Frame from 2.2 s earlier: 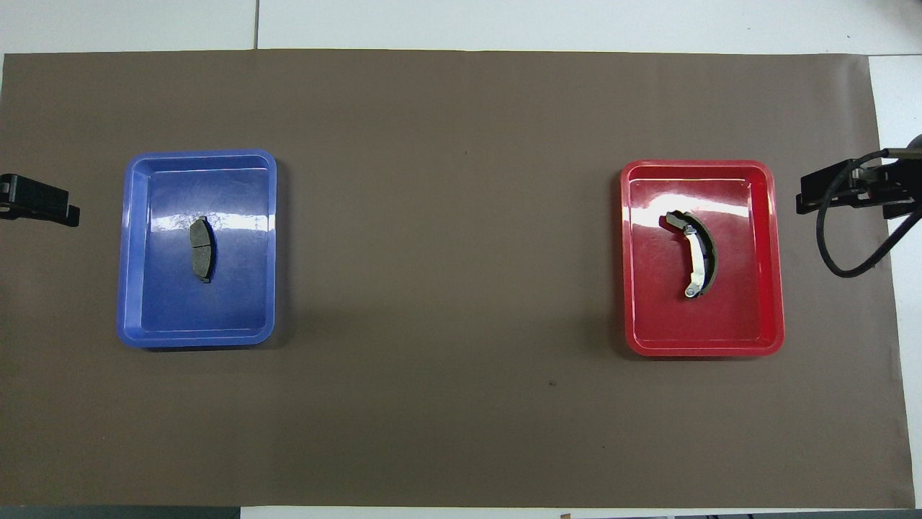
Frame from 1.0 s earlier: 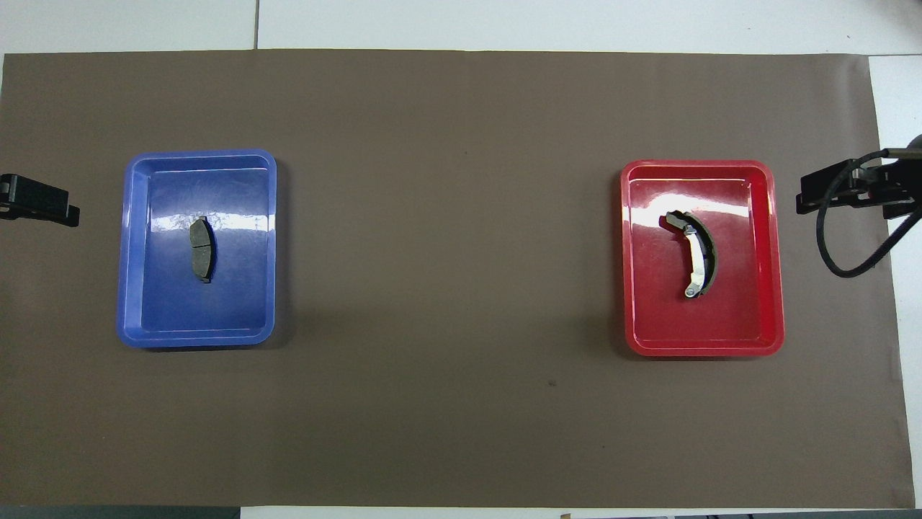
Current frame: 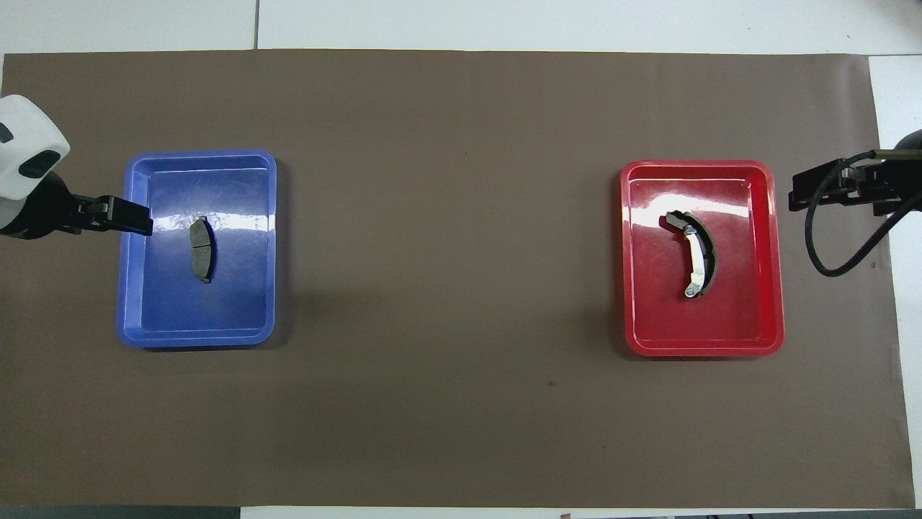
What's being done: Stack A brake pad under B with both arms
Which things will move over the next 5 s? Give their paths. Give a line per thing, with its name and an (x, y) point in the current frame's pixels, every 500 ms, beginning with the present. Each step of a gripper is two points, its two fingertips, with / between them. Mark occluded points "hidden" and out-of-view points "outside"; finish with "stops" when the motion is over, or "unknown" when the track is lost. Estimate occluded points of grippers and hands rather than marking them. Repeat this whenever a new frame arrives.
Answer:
small dark grey brake pad: (202, 249) (202, 249) (202, 249) (202, 249) (201, 249) (199, 248) (251, 236) (329, 230) (399, 233) (418, 232) (418, 232)
curved black and silver brake shoe: (693, 254) (693, 254) (693, 254) (693, 254) (693, 254) (693, 254) (695, 251) (703, 240) (693, 227) (633, 222) (561, 215)
robot's left gripper: (145, 224)/(78, 224) (194, 238)/(139, 240) (221, 245)/(172, 248) (225, 245)/(178, 248) (222, 245)/(176, 248) (204, 245)/(185, 246) (222, 218)/(201, 218) (342, 228)/(322, 227) (417, 228)/(398, 227) (427, 230)/(404, 229) (400, 211)/(349, 212)
robot's right gripper: (875, 204)/(795, 200) (800, 227)/(735, 227) (742, 232)/(690, 243) (723, 240)/(676, 254) (718, 244)/(674, 258) (715, 245)/(678, 257) (710, 249)/(689, 254) (721, 231)/(698, 233) (728, 220)/(704, 223) (642, 218)/(618, 222) (585, 205)/(561, 209)

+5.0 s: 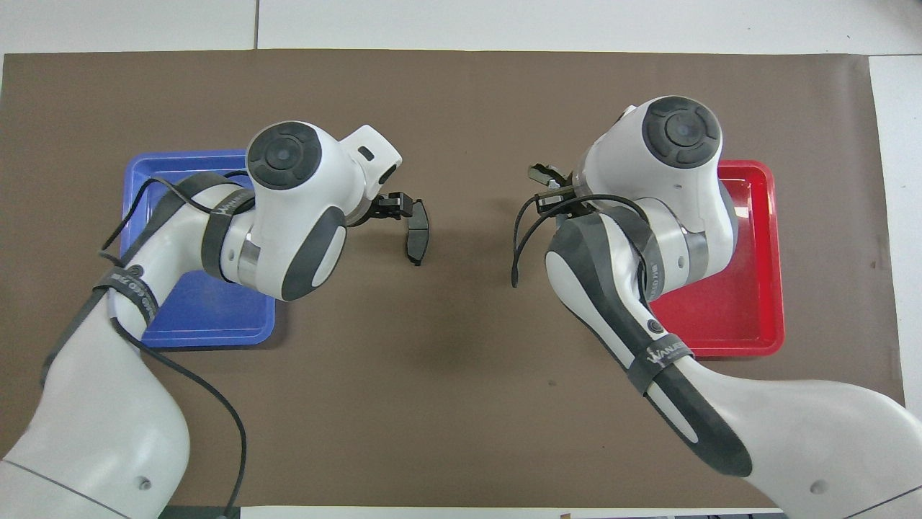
curved black and silver brake shoe: (556, 215) (480, 221) hidden hidden hidden (419, 234) stops
robot's left gripper: (392, 208)/(340, 209) (208, 192)/(146, 187) (92, 207)/(21, 201) (70, 218)/outside (49, 241)/outside (51, 251)/outside (48, 251)/outside (48, 251)/outside (44, 241)/outside (46, 237)/outside (49, 237)/outside
robot's right gripper: (578, 205)/(553, 209) (495, 216)/(472, 216) (459, 228)/(436, 227) (440, 232)/(418, 232) (445, 227)/(411, 226) (518, 185)/(462, 179) (693, 164)/(631, 151) (802, 182)/(732, 169) (882, 217)/(802, 204) (908, 235)/(828, 223) (898, 233)/(818, 223)

